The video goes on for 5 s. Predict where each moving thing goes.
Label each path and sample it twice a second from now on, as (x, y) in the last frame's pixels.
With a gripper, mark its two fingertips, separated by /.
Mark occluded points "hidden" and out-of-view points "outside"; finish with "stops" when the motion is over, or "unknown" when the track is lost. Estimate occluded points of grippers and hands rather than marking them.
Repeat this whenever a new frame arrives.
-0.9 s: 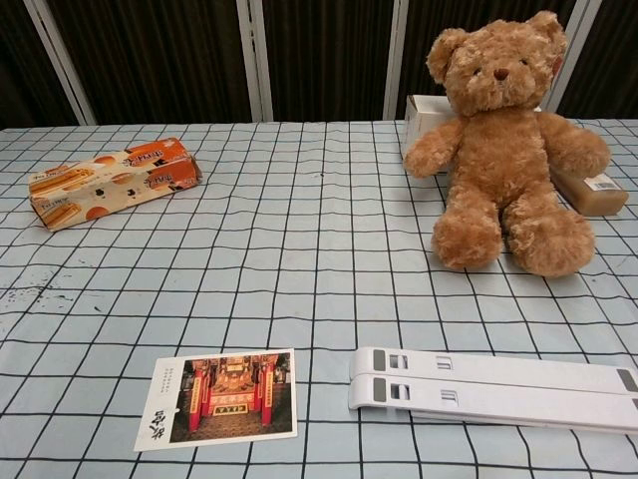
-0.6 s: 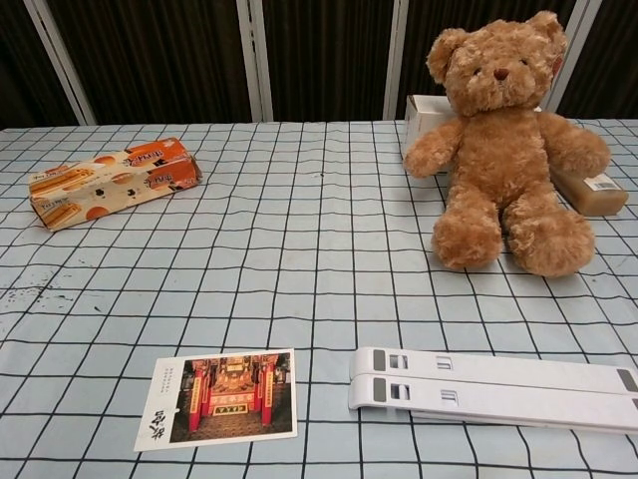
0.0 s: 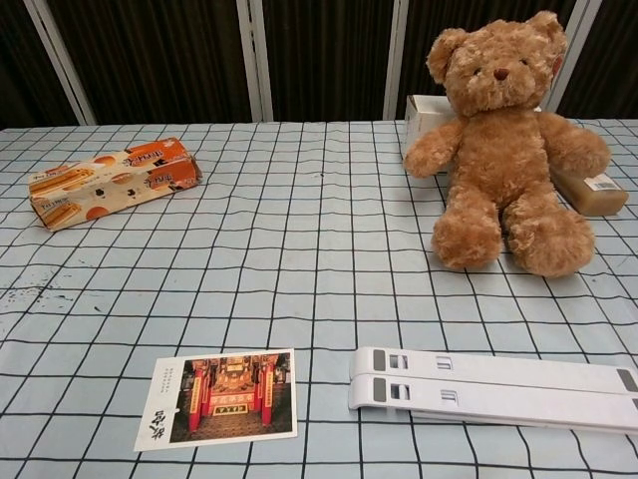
gripper with orange fingertips: outside outside outside (590, 162)/(587, 145) (577, 157)/(578, 143) (569, 152)/(573, 140) (572, 155)/(576, 144) (571, 158)/(575, 145) (576, 154)/(581, 143) stops

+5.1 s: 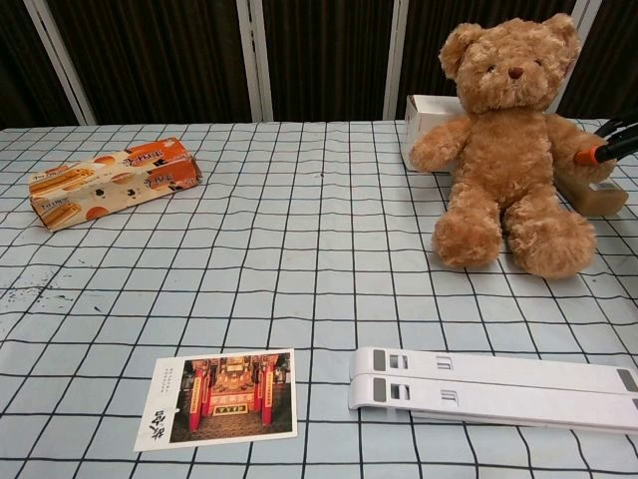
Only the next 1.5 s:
gripper with orange fingertips: (575, 159)/(579, 146) (608, 164)/(601, 151) outside outside

